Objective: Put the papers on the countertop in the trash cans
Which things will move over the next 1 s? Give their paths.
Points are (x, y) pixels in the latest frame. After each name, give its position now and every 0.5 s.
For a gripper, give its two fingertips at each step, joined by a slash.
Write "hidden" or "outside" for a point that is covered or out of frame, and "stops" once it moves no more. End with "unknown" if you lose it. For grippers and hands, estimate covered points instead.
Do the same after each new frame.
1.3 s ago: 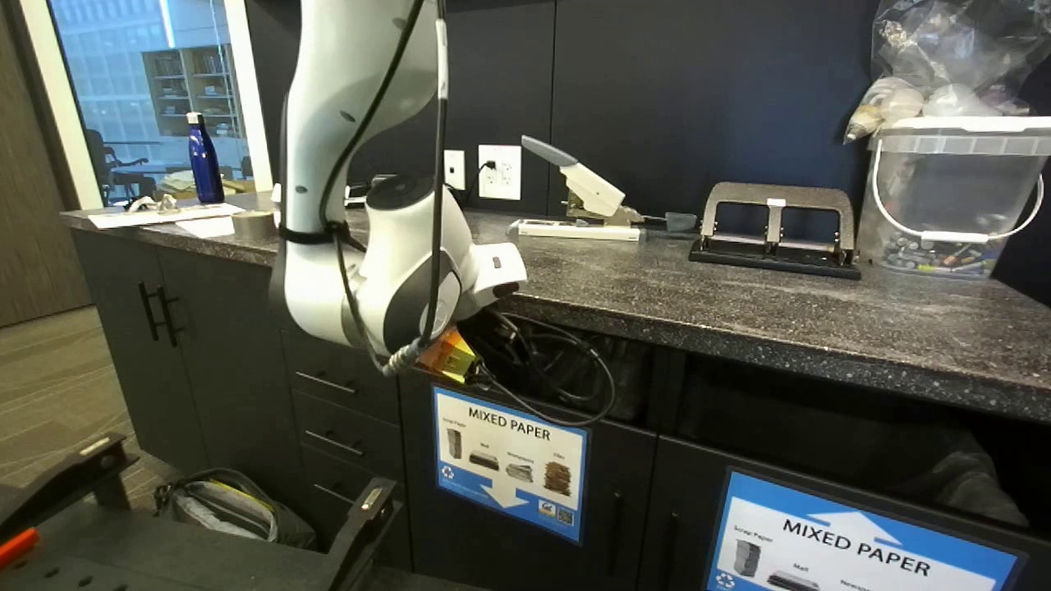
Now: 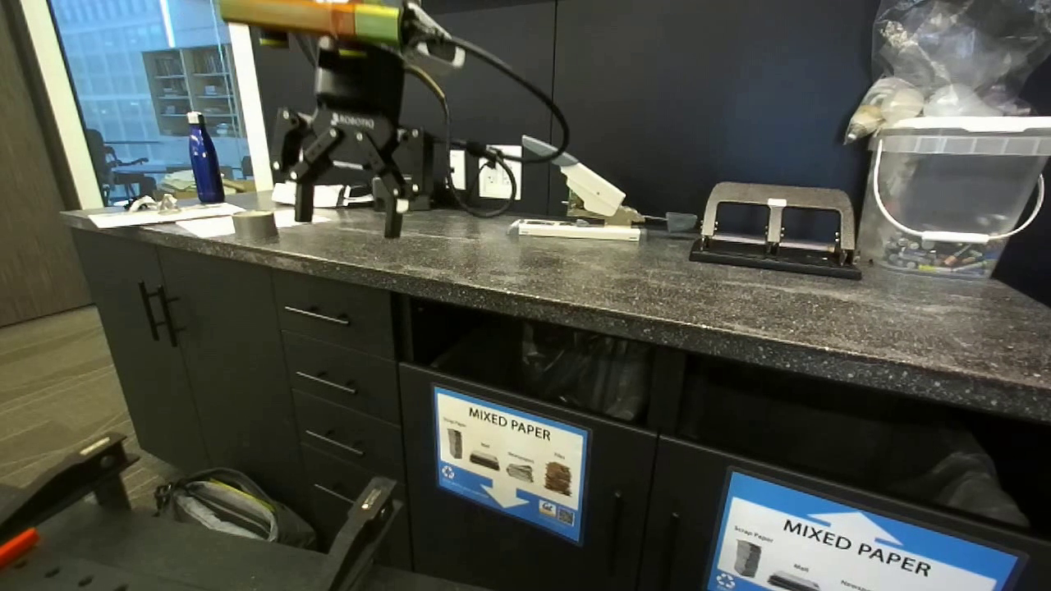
gripper: (395, 244)/(313, 232) (364, 47)/(256, 37) outside

